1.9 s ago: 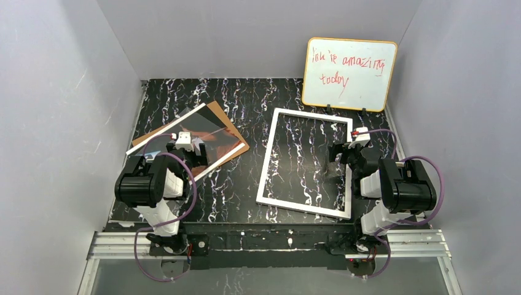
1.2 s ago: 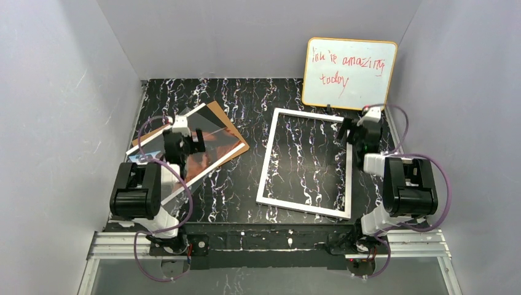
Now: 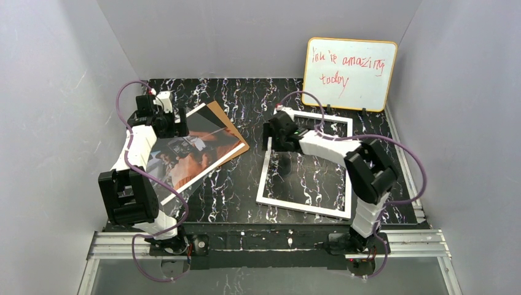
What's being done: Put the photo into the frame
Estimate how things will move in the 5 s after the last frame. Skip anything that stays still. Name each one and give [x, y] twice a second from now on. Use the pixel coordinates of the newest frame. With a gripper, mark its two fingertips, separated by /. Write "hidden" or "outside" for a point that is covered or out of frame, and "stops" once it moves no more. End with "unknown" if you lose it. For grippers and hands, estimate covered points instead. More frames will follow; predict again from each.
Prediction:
white wooden picture frame: [309, 161] [309, 161] [297, 161] [273, 150] [250, 140] [248, 132] [260, 134] [266, 134] [273, 134] [279, 134] [292, 135]
robot's left gripper: [167, 134]/[188, 131] [169, 140]/[189, 139] [170, 141]/[191, 140] [173, 139]/[193, 139] [175, 133]/[195, 133] [184, 117]/[203, 117] [213, 103]/[234, 107] [236, 106]/[256, 109] [242, 99]/[262, 103] [248, 102]/[268, 107] [235, 119]/[254, 127]
robot's right gripper: [266, 145]/[286, 147] [261, 148]/[276, 149] [258, 152]/[264, 153] [233, 132]/[238, 133] [216, 115]/[221, 118] [228, 99]/[231, 103] [246, 98]/[249, 105] [254, 100]/[262, 114] [261, 104]/[274, 115] [274, 108]/[287, 113] [300, 116]/[307, 117]

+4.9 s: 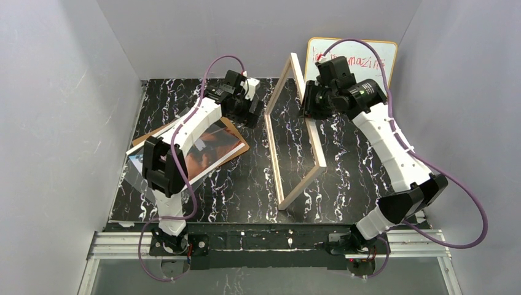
white wooden picture frame: [291, 134] [299, 138] [292, 145] [286, 152] [282, 157] [279, 160] stops
brown backing board: [190, 145] [190, 145] [189, 145] [188, 145] [183, 145] stops
robot's left gripper: [236, 118]/[256, 125] [223, 121]/[243, 131] [217, 124]/[237, 133] [217, 125]/[237, 134] [211, 135]/[229, 146] [205, 138]/[222, 151] [204, 140]/[221, 152] [194, 122]/[213, 132] [145, 123]/[166, 129] [147, 137]/[165, 144] [148, 138]/[165, 144]
robot's right gripper: [297, 115]/[304, 117] [313, 122]/[320, 123] [314, 124]/[320, 125] [319, 151]/[326, 151] [319, 159]/[325, 160] [318, 171]/[324, 171] [313, 166]/[328, 166] [302, 149]/[322, 152] [229, 142]/[248, 145] [201, 171]/[218, 175] [202, 170]/[216, 174]

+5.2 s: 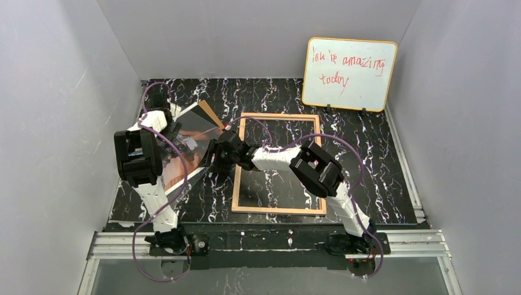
clear plastic sheet: [178, 159] [178, 159] [178, 158] [177, 157] [178, 157] [187, 150] [214, 138] [257, 159] [262, 164] [259, 168] [258, 170]
robot's left gripper: [148, 138]/[165, 145] [148, 138]/[164, 145] [148, 139]/[164, 146] [148, 142]/[164, 149] [149, 144]/[164, 151] [141, 122]/[162, 130] [145, 125]/[167, 132] [181, 132]/[199, 144] [194, 139]/[210, 152] [196, 151]/[211, 165] [197, 155]/[212, 169]
robot's right gripper: [200, 165]/[212, 170] [198, 163]/[209, 168] [190, 153]/[199, 157] [191, 153]/[199, 157] [194, 152]/[200, 155] [200, 152]/[200, 152] [243, 121]/[243, 121] [291, 149]/[291, 149] [294, 152]/[299, 153] [293, 158]/[304, 164] [293, 165]/[308, 176]

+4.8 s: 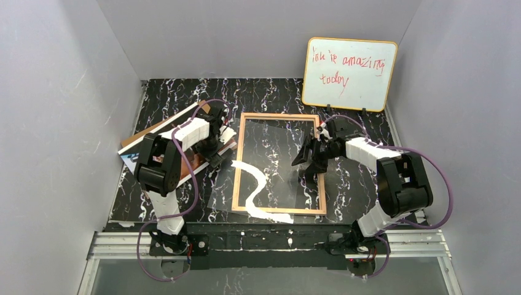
clear plastic sheet: [258, 170] [258, 170] [258, 170] [259, 170] [261, 168] [264, 165] [268, 161] [273, 160] stops
robot's left gripper: [197, 155]/[212, 169] [197, 155]/[212, 169] [198, 155]/[212, 169] [199, 156]/[214, 170] [201, 157]/[215, 171] [204, 159]/[218, 172] [205, 149]/[221, 162] [203, 141]/[219, 155] stops
robot's right gripper: [293, 163]/[305, 171] [296, 161]/[311, 171] [292, 170]/[305, 182] [284, 178]/[294, 189] [283, 167]/[290, 178] [286, 167]/[289, 170] [293, 166]/[293, 166] [304, 167]/[304, 167] [306, 164]/[306, 164] stops

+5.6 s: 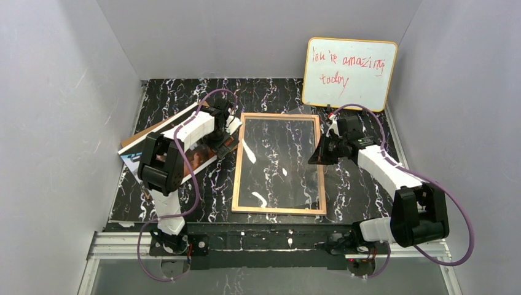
clear plastic sheet: [278, 159] [278, 158] [278, 158] [277, 157] [275, 154] [273, 152] [272, 150] [270, 149] [271, 151] [274, 153] [276, 152]
robot's left gripper: [203, 145]/[218, 158] [205, 145]/[221, 159] [211, 150]/[227, 162] stops
robot's right gripper: [309, 162]/[309, 162] [309, 161]/[309, 161] [309, 158]/[309, 158] [304, 154]/[304, 154] [302, 148]/[302, 148] [300, 147]/[300, 147] [294, 147]/[294, 147] [291, 146]/[291, 146] [291, 149]/[291, 149] [296, 156]/[296, 156] [301, 155]/[302, 155]

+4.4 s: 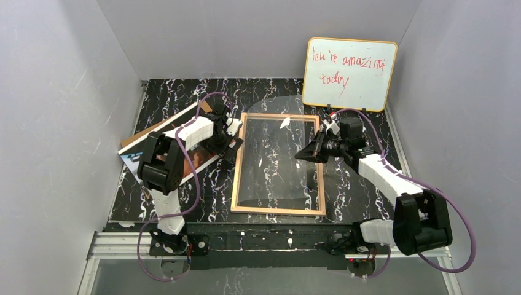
clear plastic sheet: [274, 153] [276, 152] [277, 152] [277, 152] [278, 155] [278, 158] [278, 160] stops
robot's right gripper: [295, 155]/[295, 155] [301, 155]/[302, 156] [303, 155]/[303, 155] [304, 155]/[304, 155] [306, 157]/[306, 157] [306, 159]/[306, 159] [305, 161]/[305, 161] [302, 162]/[306, 165] [304, 161]/[315, 167] [306, 160]/[319, 167] [306, 160]/[320, 166]

